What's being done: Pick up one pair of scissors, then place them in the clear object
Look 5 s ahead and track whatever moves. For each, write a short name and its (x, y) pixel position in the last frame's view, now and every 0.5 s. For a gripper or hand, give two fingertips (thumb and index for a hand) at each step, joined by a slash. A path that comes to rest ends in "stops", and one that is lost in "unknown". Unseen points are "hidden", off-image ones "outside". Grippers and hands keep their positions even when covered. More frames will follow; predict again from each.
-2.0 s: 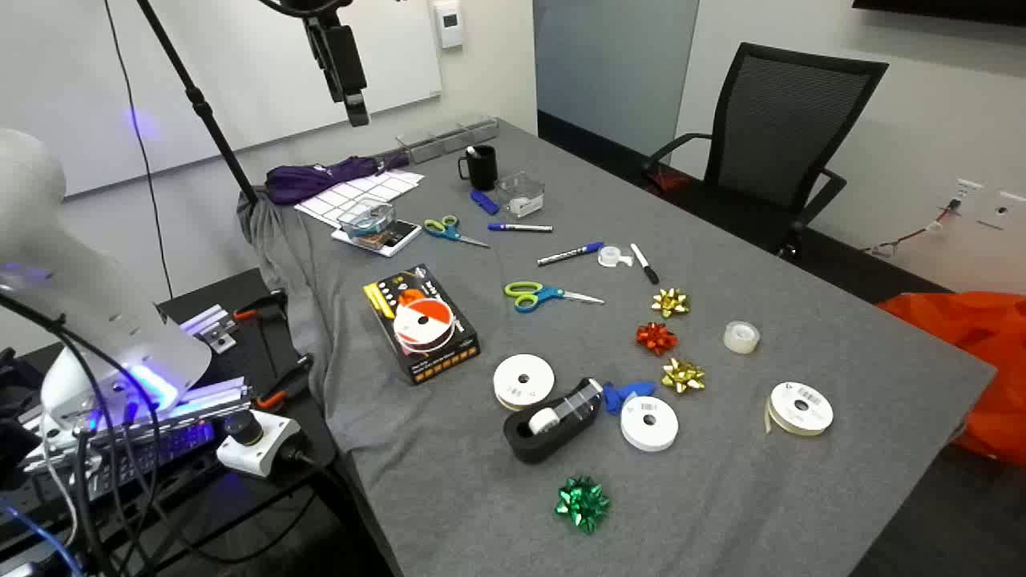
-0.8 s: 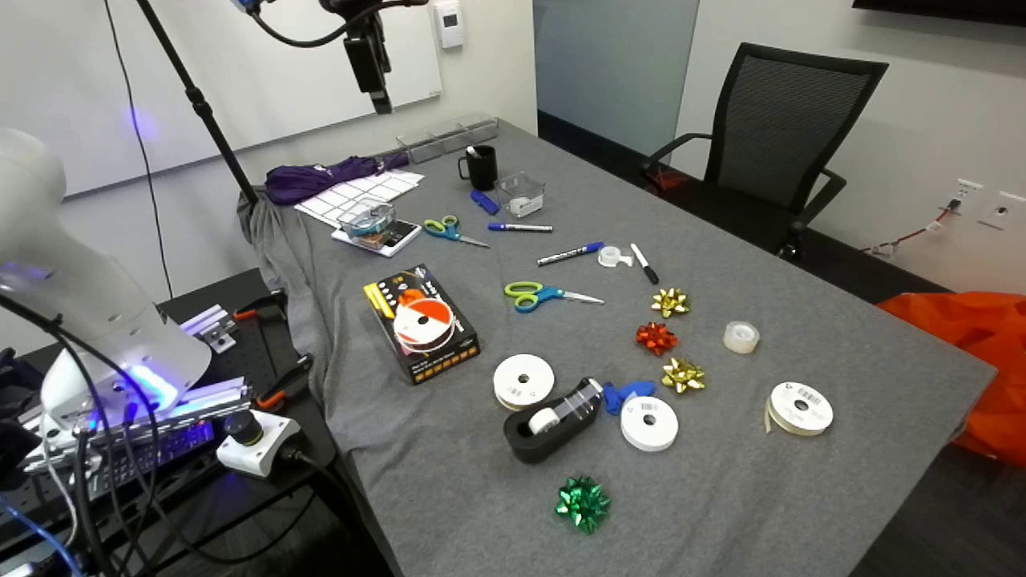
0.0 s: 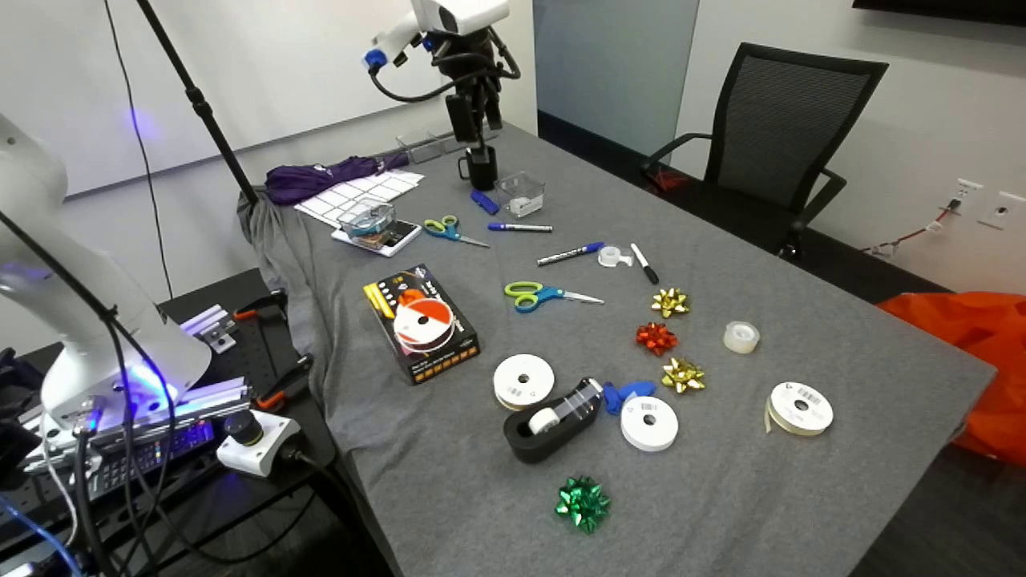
gripper: (485, 159)/(497, 129) (499, 161)/(510, 138) (499, 166)/(509, 143) (511, 216)/(515, 192) (551, 261)/(550, 236) (564, 293)/(559, 267) (558, 294)/(554, 266) (563, 301)/(559, 274) (564, 301)/(562, 285) (568, 305)/(565, 285) (569, 302)/(568, 293)

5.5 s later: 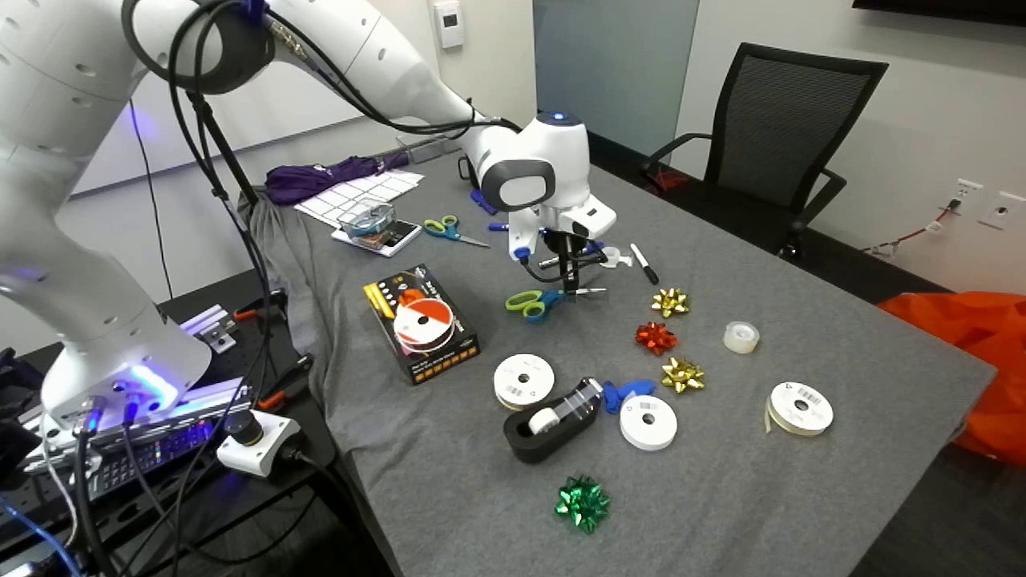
gripper: (572, 299)/(571, 293) (577, 290)/(575, 285) (573, 298)/(571, 290) (559, 312)/(553, 291) (552, 308)/(544, 282) (559, 305)/(550, 279) (555, 304)/(546, 278) (555, 306)/(546, 279) (561, 306)/(552, 280) (564, 309)/(557, 290) (564, 302)/(561, 295)

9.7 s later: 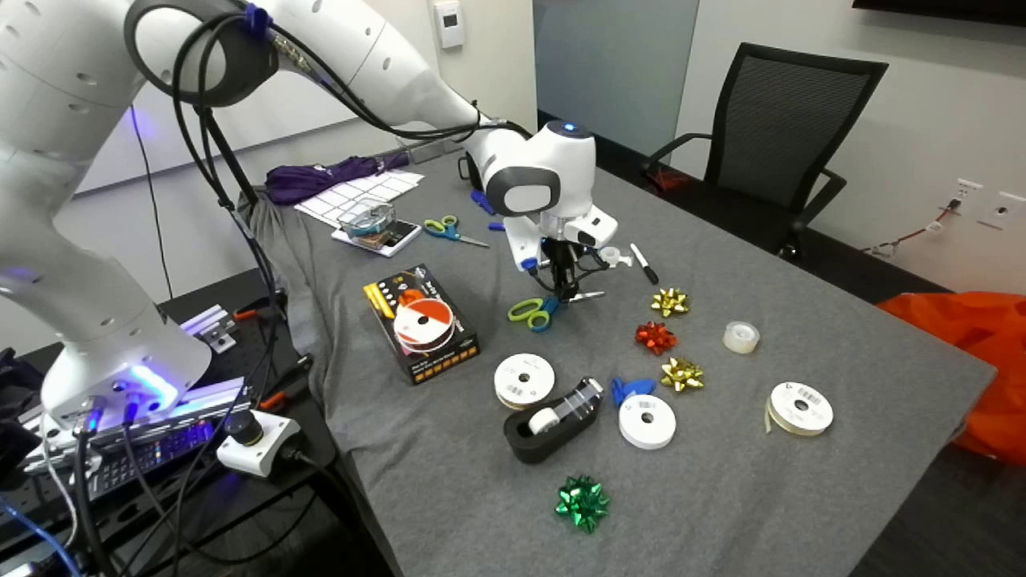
green and blue scissors: (547, 308) (546, 305) (542, 295) (539, 282) (524, 280) (513, 276) (503, 260) (479, 215) (456, 167) (455, 149) (473, 155)
human hand: outside outside outside outside outside outside outside outside (986, 523)/(970, 551) (1004, 500)/(983, 532) outside
gripper: (564, 307)/(560, 296) (564, 306)/(561, 298) (560, 296)/(557, 288) (558, 283)/(556, 276) (538, 283)/(537, 274) (532, 281)/(532, 273) (524, 268)/(523, 260) (494, 222)/(493, 215) (470, 164)/(471, 157) (464, 143)/(467, 136) (486, 161)/(491, 155)

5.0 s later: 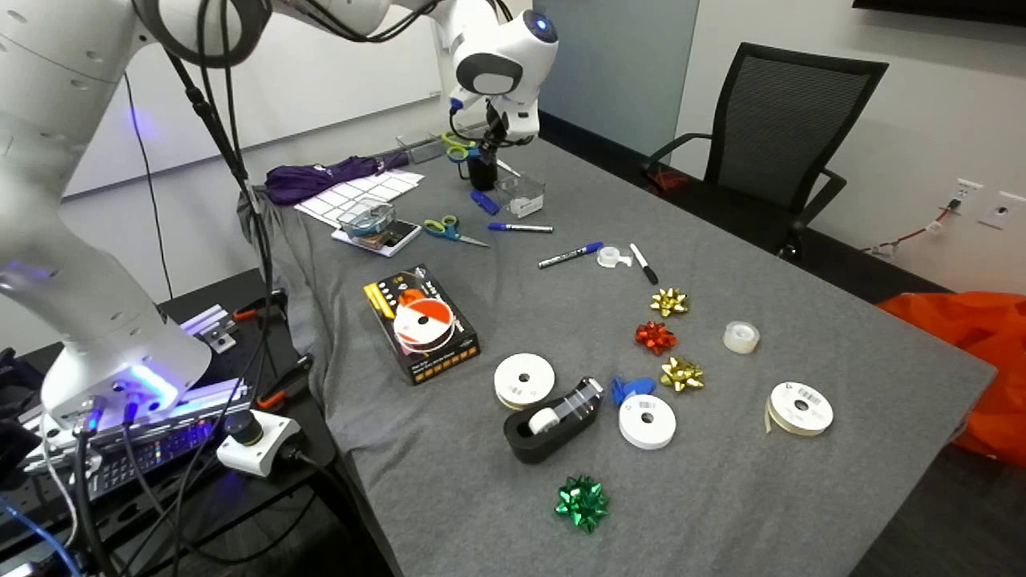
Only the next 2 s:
green and blue scissors: (473, 155) (486, 165) (494, 171) (501, 181) (503, 181)
gripper: (486, 161)/(491, 155) (496, 174)/(501, 168) (504, 182)/(509, 176) (516, 192)/(527, 179) (512, 181)/(530, 156)

